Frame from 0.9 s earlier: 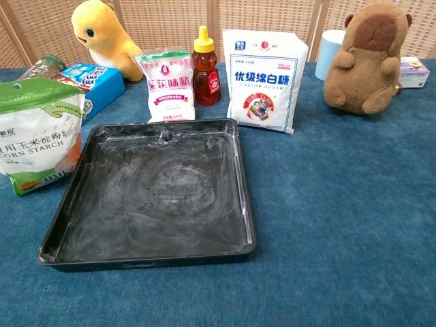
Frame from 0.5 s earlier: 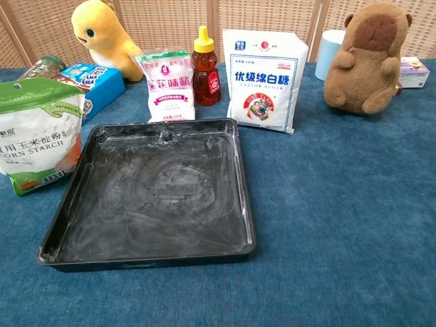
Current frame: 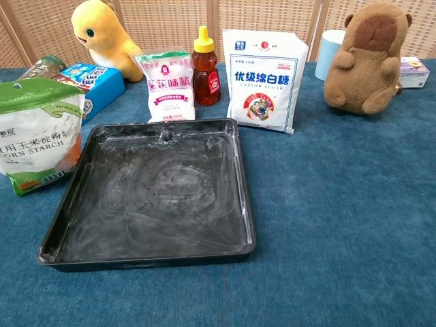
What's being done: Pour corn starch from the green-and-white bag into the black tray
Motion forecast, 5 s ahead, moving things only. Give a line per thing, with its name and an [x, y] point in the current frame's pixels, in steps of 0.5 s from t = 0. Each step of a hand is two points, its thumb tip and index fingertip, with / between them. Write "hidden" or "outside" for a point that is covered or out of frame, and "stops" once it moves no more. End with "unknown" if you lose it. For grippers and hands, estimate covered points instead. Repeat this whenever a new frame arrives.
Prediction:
green-and-white corn starch bag: [38, 135] [38, 135] [41, 138] [41, 140] [40, 134] [40, 120] [47, 106] [60, 114] [69, 122] [80, 124] [67, 117]
left robot hand: outside [25, 197]/[4, 132] [50, 185]/[28, 133] [49, 173]/[35, 132] [40, 155]/[32, 126] [28, 133]/[21, 110] [27, 109]/[28, 86] [38, 95]/[50, 76] [46, 90]/[58, 71] [55, 87]/[65, 67] [35, 100]/[40, 76]

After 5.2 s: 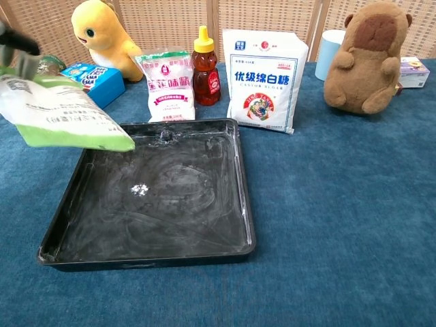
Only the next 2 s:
green-and-white corn starch bag: [60, 114] [49, 127] [52, 162] [48, 176] [48, 176]
left robot hand: [23, 106]/[26, 80] [18, 136]/[11, 103] [14, 173]/[25, 93] outside outside

